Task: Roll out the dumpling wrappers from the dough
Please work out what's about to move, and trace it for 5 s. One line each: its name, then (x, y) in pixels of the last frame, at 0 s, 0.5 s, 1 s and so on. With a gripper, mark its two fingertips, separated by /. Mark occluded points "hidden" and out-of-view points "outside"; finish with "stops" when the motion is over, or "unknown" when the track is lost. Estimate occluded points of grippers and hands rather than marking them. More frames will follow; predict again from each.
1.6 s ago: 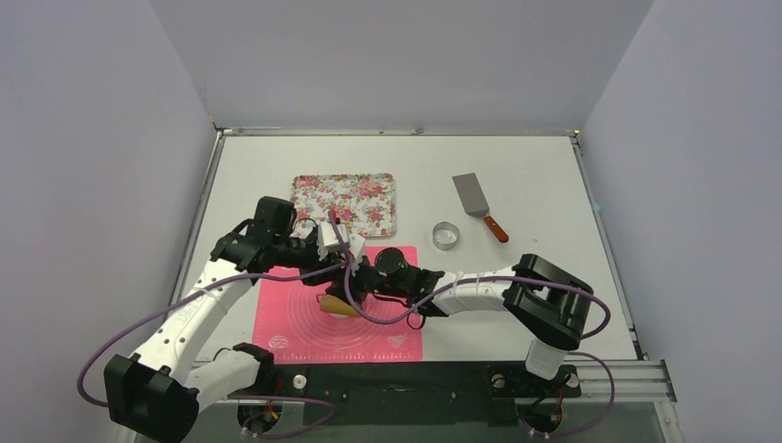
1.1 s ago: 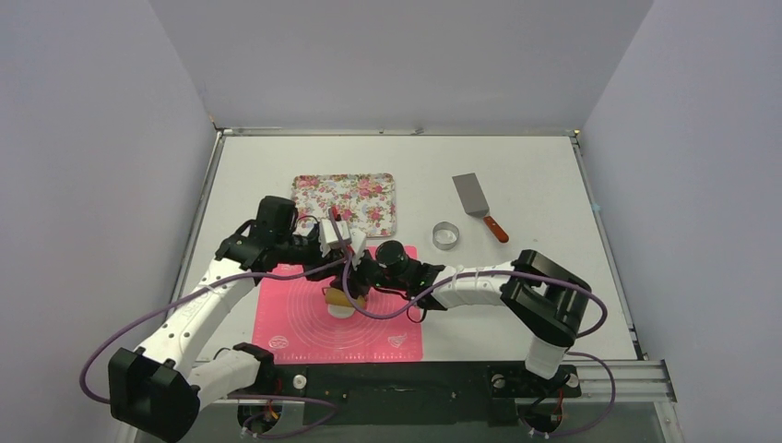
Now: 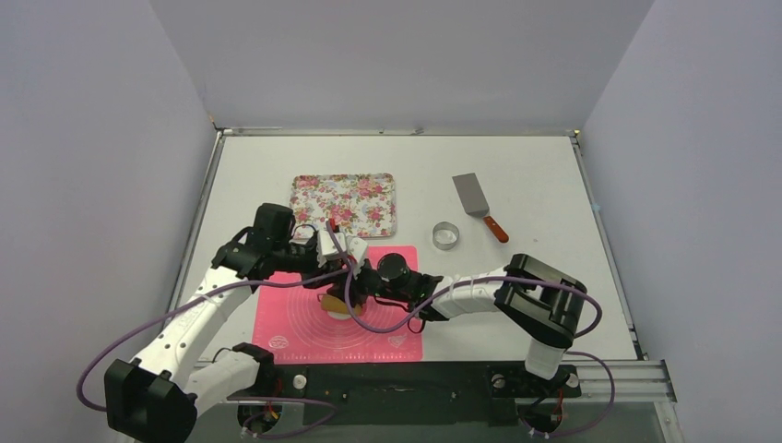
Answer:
wooden dough roller: (341, 296) (340, 295) (339, 294) (339, 292) (343, 281) (342, 284) (339, 294) (337, 300) (336, 302) (341, 294) (347, 285)
left gripper: (332, 285)/(347, 278) (331, 283)/(346, 276) (331, 282)/(345, 274) (331, 279)/(345, 271) (336, 269)/(349, 262) (335, 274)/(349, 266) (332, 282)/(347, 275) (330, 288)/(344, 281) (329, 289)/(344, 282) (334, 281)/(348, 274) (339, 273)/(352, 266)
right gripper: (337, 299)/(332, 286) (336, 298)/(332, 285) (336, 297)/(331, 285) (336, 294)/(332, 282) (341, 283)/(336, 271) (339, 287)/(335, 275) (336, 296)/(333, 284) (333, 303)/(331, 291) (333, 305)/(331, 293) (338, 297)/(335, 285) (342, 289)/(340, 277)

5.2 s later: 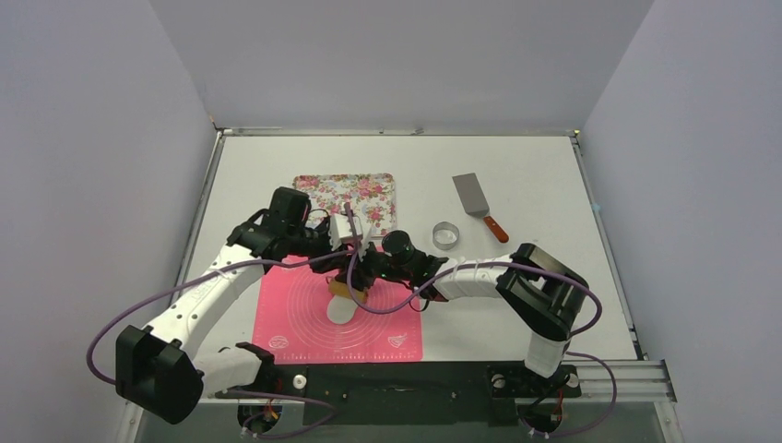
wooden dough roller: (349, 281) (347, 285) (344, 291) (338, 302) (337, 304) (341, 299) (347, 289) (350, 283) (348, 287) stops
left gripper: (341, 269)/(354, 262) (339, 275)/(352, 267) (335, 282)/(349, 275) (330, 291)/(345, 284) (330, 292)/(345, 285) (332, 287)/(347, 280) (337, 278)/(352, 270) (341, 272)/(355, 265) (339, 276)/(353, 269) (337, 279)/(352, 272) (335, 282)/(350, 275)
right gripper: (345, 285)/(342, 273) (342, 289)/(340, 277) (338, 296)/(337, 284) (333, 306)/(332, 293) (332, 308)/(331, 296) (335, 304)/(334, 292) (341, 294)/(339, 282) (344, 287)/(343, 274) (342, 290)/(341, 278) stops

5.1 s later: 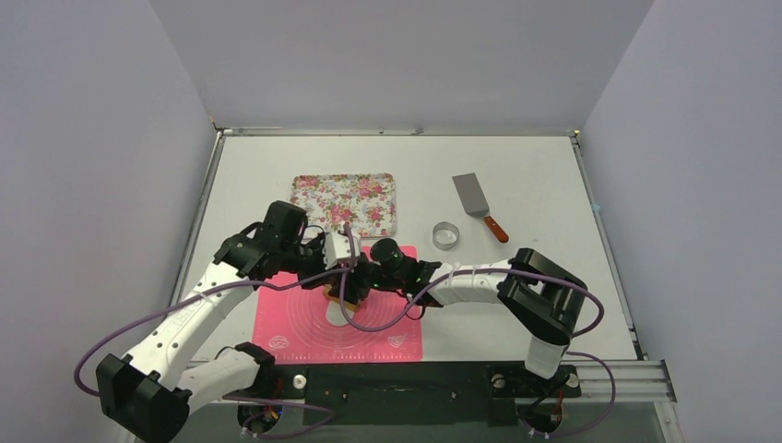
wooden dough roller: (345, 291) (344, 294) (343, 299) (347, 294) (356, 278) (355, 274) (348, 278) (343, 288) (337, 301) (337, 303) (354, 298)
right gripper: (338, 296)/(337, 284) (338, 300)/(337, 288) (338, 306)/(336, 293) (342, 300)/(341, 288) (351, 285)/(350, 272) (349, 281)/(348, 268) (341, 284)/(340, 272) (337, 294)/(336, 282) (335, 306)/(334, 294) (338, 309)/(337, 297) (358, 306)/(357, 292)

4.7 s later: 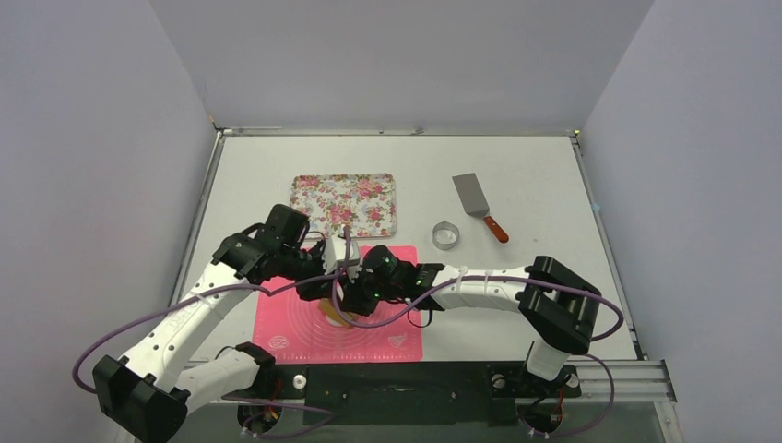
wooden dough roller: (338, 302) (359, 296) (359, 299) (359, 301) (359, 301) (359, 301) (356, 300) (348, 301) (339, 302) (345, 298) (337, 303)
left gripper: (331, 292)/(346, 285) (349, 288)/(363, 281) (349, 290)/(363, 283) (348, 291)/(363, 285) (348, 291)/(363, 284) (348, 290)/(363, 283) (336, 282)/(351, 274) (307, 266)/(320, 258) (278, 251)/(290, 241) (275, 262)/(288, 250) (273, 276)/(284, 263)
right gripper: (340, 308)/(338, 296) (364, 305)/(363, 291) (363, 304)/(364, 290) (361, 303)/(364, 290) (358, 302)/(361, 289) (354, 300)/(357, 288) (348, 298)/(352, 286) (336, 298)/(342, 286) (324, 297)/(332, 285) (329, 295)/(337, 283) (318, 301)/(328, 287)

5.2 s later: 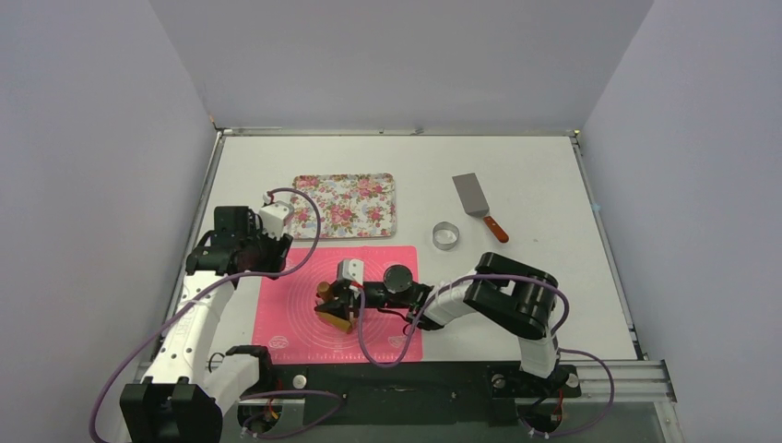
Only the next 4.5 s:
right gripper: (315, 310)/(324, 295) (317, 308)/(325, 294) (318, 307)/(327, 293) (319, 307)/(328, 292) (323, 296)/(332, 283) (320, 297)/(330, 284) (316, 305)/(326, 291) stops

